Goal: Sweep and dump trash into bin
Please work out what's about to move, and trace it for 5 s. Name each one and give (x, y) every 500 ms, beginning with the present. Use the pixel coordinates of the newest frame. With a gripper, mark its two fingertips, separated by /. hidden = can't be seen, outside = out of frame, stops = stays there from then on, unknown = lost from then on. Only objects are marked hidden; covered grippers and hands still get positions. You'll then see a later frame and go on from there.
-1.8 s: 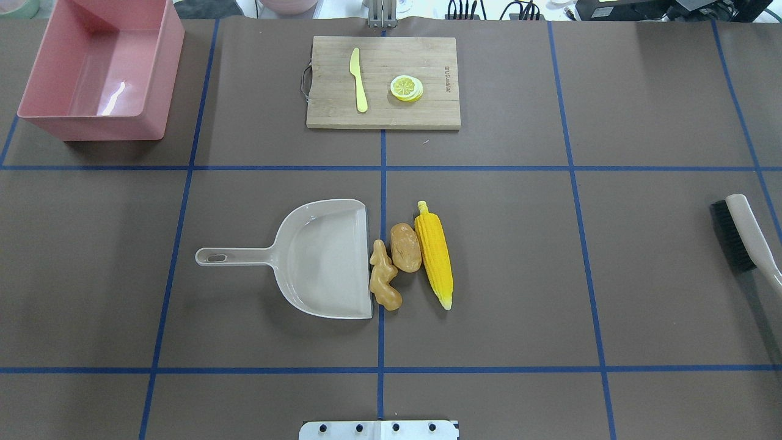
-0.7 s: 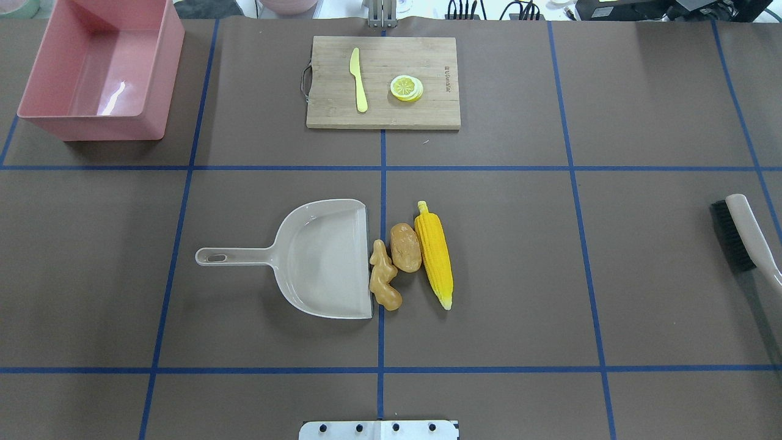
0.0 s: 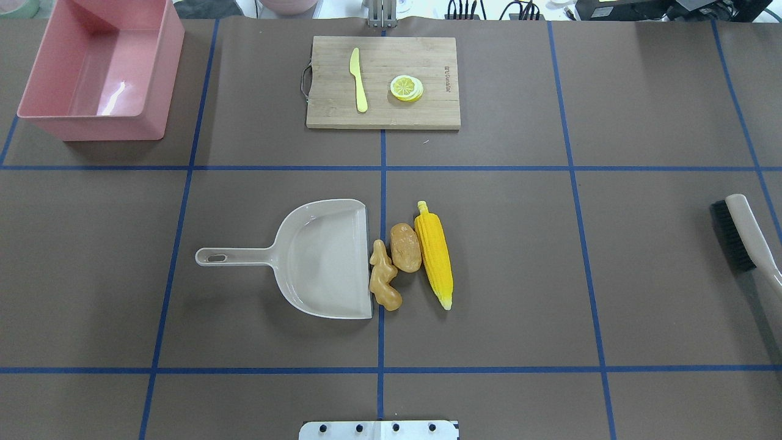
robot's left gripper: outside outside (23, 104)/(63, 124) (121, 120)/(137, 159) (185, 149)/(189, 196) (219, 178)/(217, 228) (240, 214)/(235, 264) (240, 235)/(234, 284) (234, 234)/(229, 283) (232, 236)/(228, 283) (234, 241)/(230, 286)
robot's right gripper: outside outside outside outside outside outside outside (770, 311)/outside (759, 310)/outside (761, 312)/(777, 311) (761, 313)/(777, 313)

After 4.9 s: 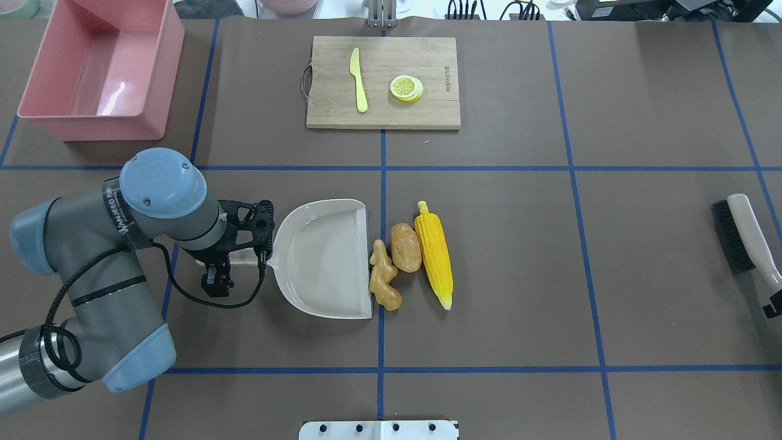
beige brush with black bristles: (753, 247) (750, 249) (729, 241) (697, 227) (665, 213) (640, 197) (632, 184) (627, 175) (616, 172) (595, 154) (562, 148)
robot's left gripper: (234, 240)/(230, 286) (238, 242)/(233, 287) (239, 246)/(235, 285) (239, 258)/(237, 274) (235, 259)/(234, 275) (231, 268)/(229, 284) stops
robot's right gripper: (761, 313)/(778, 312) (762, 315)/(774, 314) (759, 312)/(770, 310) (741, 307)/(752, 304) (681, 275)/(694, 272) (641, 254)/(655, 250) (635, 240)/(648, 237) (639, 235)/(652, 232) (624, 229)/(636, 226) (607, 211)/(619, 206) (567, 204)/(581, 203)

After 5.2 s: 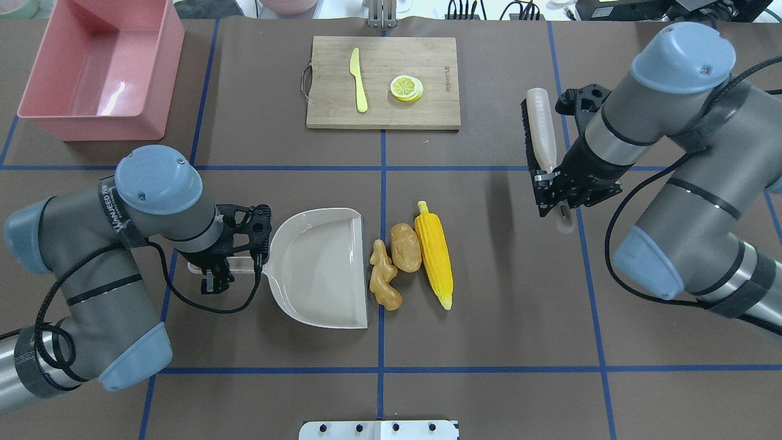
beige brush with black bristles: (545, 152) (491, 198) (478, 218) (484, 239) (473, 260) (474, 264) (476, 260) (473, 262) (465, 270) (452, 282) (435, 296)
yellow corn cob: (435, 255) (435, 255) (435, 255) (435, 255) (435, 255) (433, 255) (433, 255) (431, 256) (429, 256) (420, 258) (405, 259)
brown potato: (406, 247) (406, 247) (406, 247) (406, 247) (405, 247) (402, 247) (402, 247) (401, 247) (400, 247) (392, 244) (375, 237)
robot's right gripper: (540, 214)/(554, 215) (484, 260)/(498, 259) (485, 278)/(497, 276) (486, 298)/(497, 297) (478, 322)/(489, 320) (479, 323)/(489, 322) (473, 317)/(484, 318) (469, 312)/(480, 315) (458, 322)/(469, 325) (445, 339)/(455, 341) (426, 355)/(437, 357)

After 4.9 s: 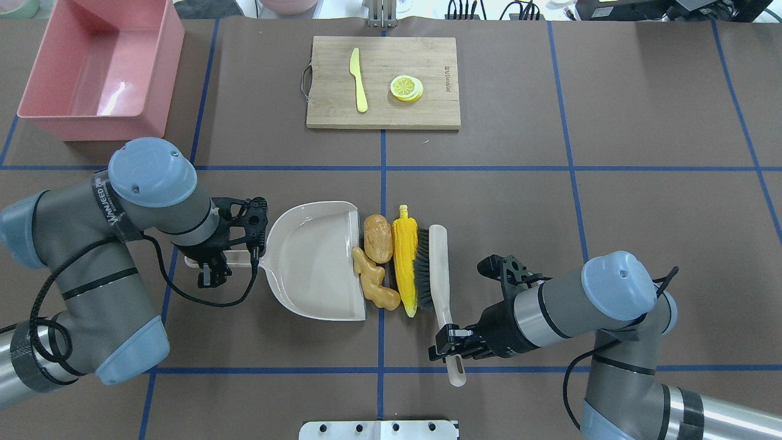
beige brush with black bristles: (437, 296) (417, 294) (407, 290) (394, 285) (392, 275) (392, 266) (410, 266) (410, 282) (406, 291) (396, 291) (380, 290)
yellow corn cob: (407, 259) (390, 258) (377, 258) (369, 258) (368, 258) (367, 258) (368, 258) (368, 258) (366, 258) (357, 257) (341, 256)
brown potato: (378, 238) (359, 229) (344, 227) (339, 226) (337, 225) (336, 225) (336, 226) (336, 225) (335, 224) (325, 225) (307, 229)
tan ginger root: (374, 280) (366, 282) (359, 288) (351, 287) (349, 287) (347, 286) (347, 287) (347, 286) (346, 285) (334, 284) (312, 284)
robot's right gripper: (429, 354)/(440, 356) (405, 354)/(417, 355) (394, 351)/(406, 353) (379, 346)/(391, 347) (368, 341)/(380, 343) (377, 325)/(390, 327) (403, 315)/(415, 317) (406, 350)/(417, 350) (409, 356)/(419, 354) (405, 352)/(416, 349) (387, 352)/(397, 349)

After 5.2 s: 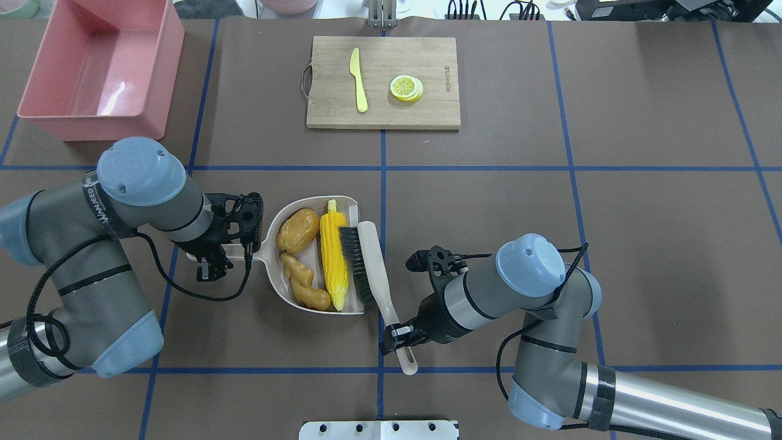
beige dustpan: (292, 255) (288, 255) (284, 255) (281, 254) (275, 251) (264, 247) (244, 223) (202, 184) (134, 153) (65, 124) (18, 95)
beige brush with black bristles: (374, 288) (364, 286) (363, 285) (363, 285) (365, 280) (386, 245) (444, 183) (542, 136) (597, 149) (643, 171) (675, 189)
yellow corn cob: (334, 255) (328, 255) (326, 255) (325, 255) (318, 252) (309, 247) (287, 223) (242, 180) (174, 149) (106, 120) (52, 91)
brown potato: (298, 231) (294, 232) (291, 232) (288, 231) (282, 228) (271, 223) (249, 201) (201, 163) (133, 134) (65, 107) (19, 78)
tan ginger root: (303, 284) (296, 284) (293, 284) (291, 284) (285, 280) (276, 277) (256, 255) (212, 219) (145, 191) (77, 163) (28, 134)
robot's left gripper: (232, 253)/(230, 269) (230, 253)/(228, 269) (229, 252)/(227, 268) (224, 252)/(222, 268) (217, 249)/(215, 265) (207, 246)/(205, 262) (186, 227)/(184, 243) (138, 198)/(137, 215) (62, 164)/(61, 181) outside outside
robot's right gripper: (379, 350)/(389, 348) (366, 348)/(377, 346) (365, 348)/(376, 346) (365, 348)/(378, 346) (365, 345)/(378, 343) (383, 311)/(396, 311) (439, 244)/(452, 246) (535, 198)/(547, 201) (617, 202)/(627, 205) (653, 230)/(664, 233) (677, 250)/(688, 251)

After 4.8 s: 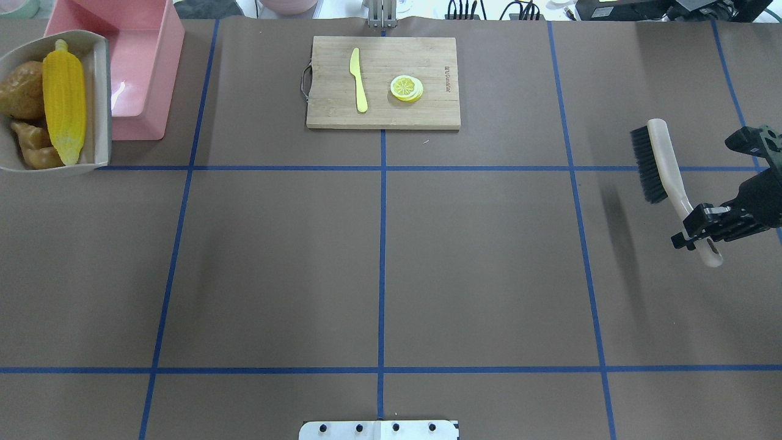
beige dustpan: (22, 106) (11, 76) (0, 48) (0, 43) (1, 41) (9, 53) (16, 61) (23, 64) (25, 62) (24, 57) (24, 54)
beige brush with black bristles: (671, 185) (682, 197) (694, 208) (713, 211) (729, 215) (734, 224) (735, 229) (732, 230) (731, 232) (728, 233) (724, 233)
yellow corn cob: (65, 103) (32, 72) (2, 44) (10, 41) (20, 40) (40, 55) (54, 65) (65, 69) (113, 72) (152, 75) (153, 79)
brown potato: (23, 90) (11, 59) (0, 29) (0, 25) (1, 24) (8, 38) (14, 47) (23, 48) (44, 44) (61, 39) (62, 36)
tan ginger root: (35, 147) (17, 114) (0, 83) (0, 81) (1, 81) (8, 88) (15, 93) (27, 93) (41, 89) (49, 84) (48, 81)
robot's right gripper: (670, 244)/(681, 246) (689, 258)/(700, 258) (700, 271)/(712, 269) (716, 273)/(730, 272) (733, 277)/(747, 276) (740, 287)/(754, 287) (737, 285)/(750, 285) (736, 287)/(750, 287) (734, 289)/(747, 289) (731, 290)/(744, 290) (726, 289)/(739, 289)

